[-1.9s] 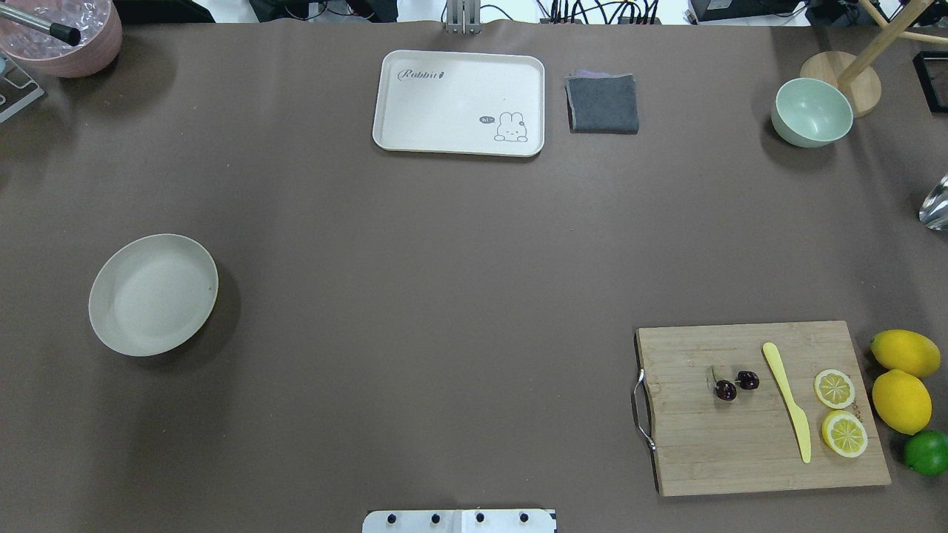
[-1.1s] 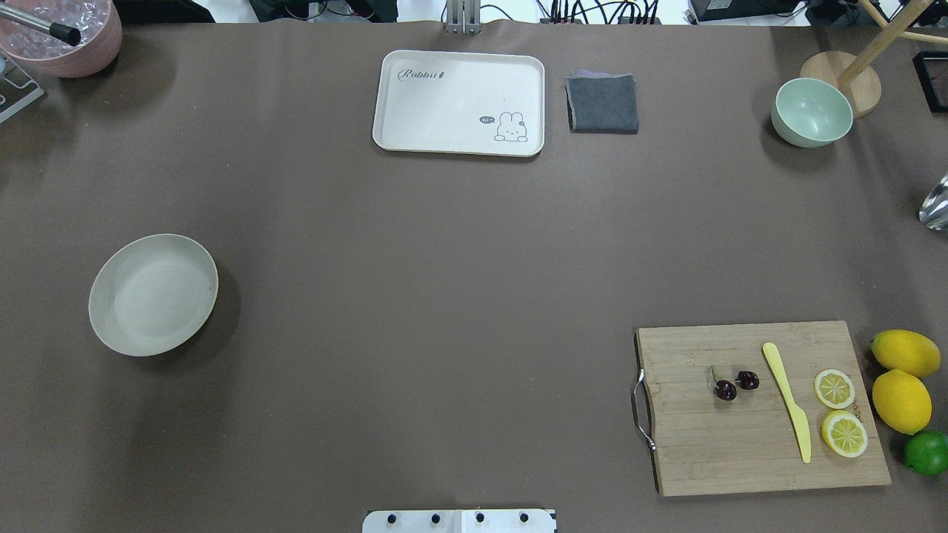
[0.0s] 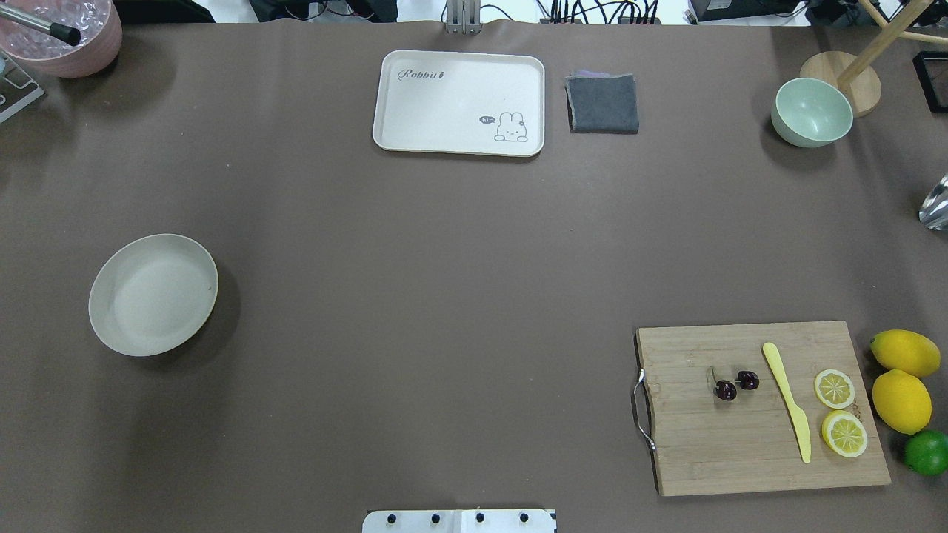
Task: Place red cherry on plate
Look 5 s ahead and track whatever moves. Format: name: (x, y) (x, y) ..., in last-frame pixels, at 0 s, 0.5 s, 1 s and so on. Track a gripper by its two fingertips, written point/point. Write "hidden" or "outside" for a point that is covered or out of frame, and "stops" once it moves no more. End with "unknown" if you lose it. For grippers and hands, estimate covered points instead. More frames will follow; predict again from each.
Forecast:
robot's left gripper: outside outside outside outside outside outside outside outside outside/(14, 215) (65, 245)/(107, 253) (80, 263)/(119, 269)

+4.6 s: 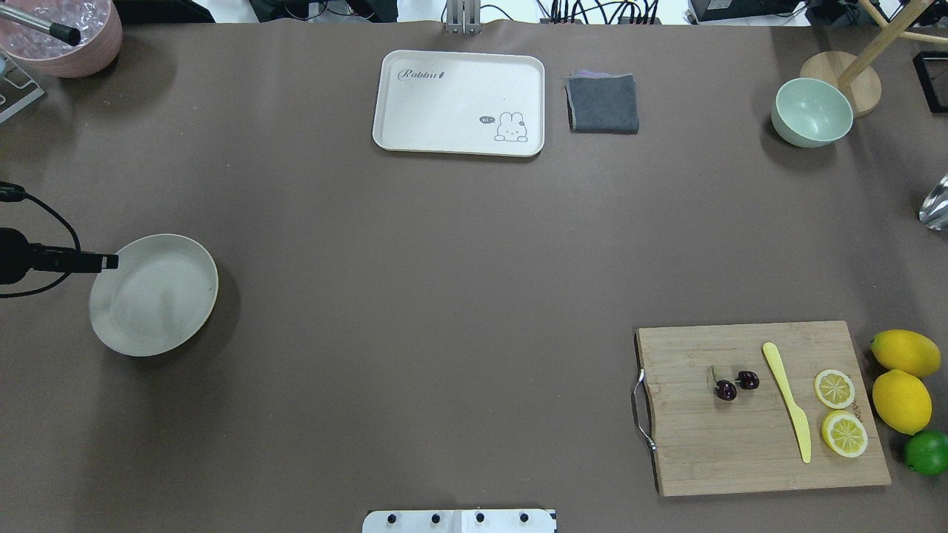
round cream plate: (154, 295) (155, 296) (156, 298) (157, 291) (175, 263) (279, 244) (382, 226) (447, 291) (459, 301) stops
robot's left gripper: (74, 253)/(116, 260) (83, 265)/(118, 271) (102, 278)/(111, 280) (112, 290)/(114, 290) (117, 244)/(119, 244) (204, 188)/(206, 188) (323, 234)/(326, 233) (391, 300)/(393, 300) (401, 306)/(403, 306) (385, 299)/(407, 293) (347, 256)/(398, 245)
robot's right gripper: outside outside outside outside outside outside outside outside (893, 197)/(946, 193) (834, 216)/(888, 213) (755, 244)/(810, 239)

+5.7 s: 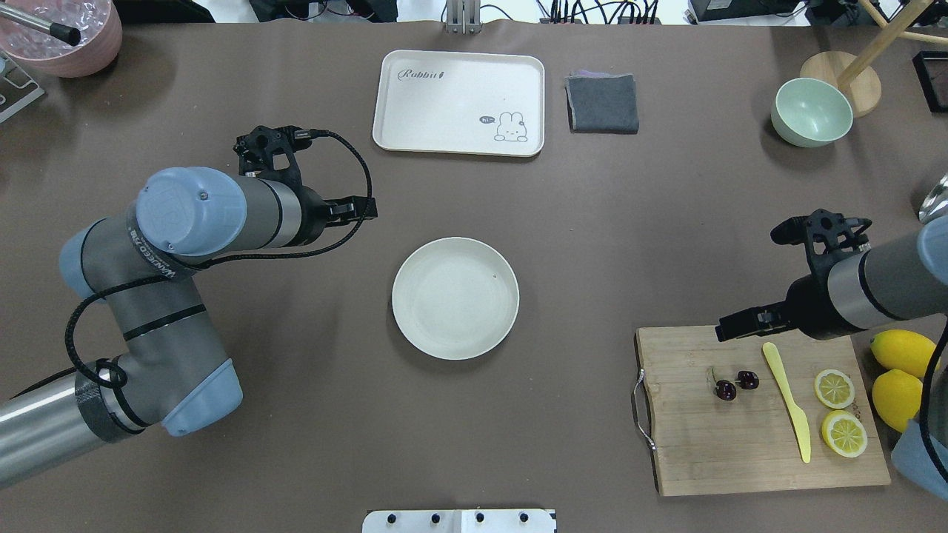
dark red cherry: (726, 391) (726, 391) (726, 391) hidden hidden hidden (723, 341) (613, 303) (518, 298) (471, 309) (446, 320)
dark red cherry: (748, 381) (748, 381) hidden hidden hidden hidden (745, 338) (637, 302) hidden hidden hidden
robot's left gripper: (316, 221)/(369, 212) (312, 217)/(365, 209) (310, 215)/(363, 206) (309, 213)/(362, 204) (307, 210)/(360, 200) (307, 209)/(360, 199) (294, 197)/(347, 188) (245, 165)/(300, 164) (234, 161)/(289, 164) (224, 159)/(280, 162) (197, 152)/(253, 155)
robot's right gripper: (715, 335)/(767, 327) (701, 378)/(749, 363) (701, 386)/(736, 375) (700, 392)/(735, 381) (703, 393)/(730, 384) (709, 382)/(723, 378) (709, 341)/(723, 339) (605, 297)/(620, 295) (492, 292)/(507, 290) (455, 309)/(469, 307) (436, 311)/(455, 309)

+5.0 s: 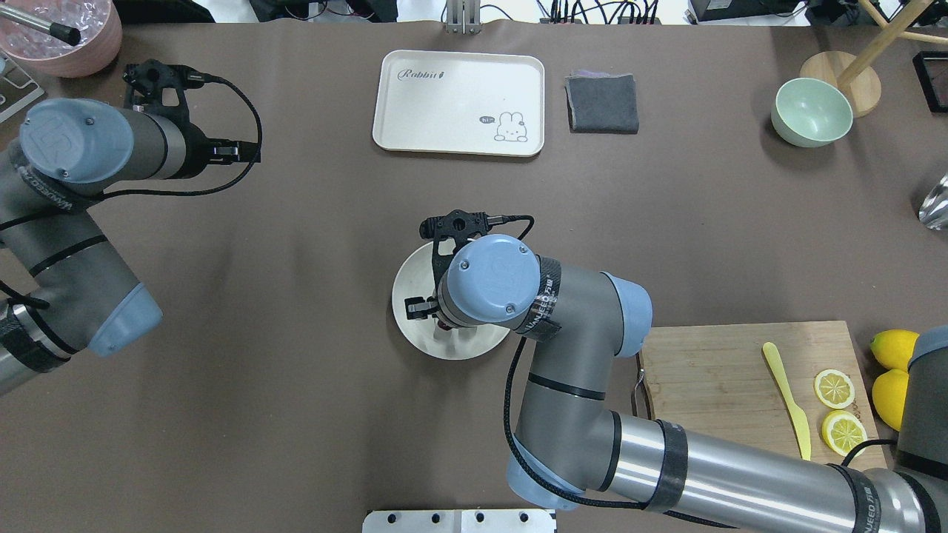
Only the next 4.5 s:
robot's left gripper: (194, 151)/(251, 154) (119, 150)/(177, 157) outside/(24, 172) outside outside outside outside outside stops
robot's right gripper: (434, 311)/(456, 308) (429, 294)/(490, 287) (577, 256)/(641, 250) (801, 224)/(866, 211) outside outside outside outside stops

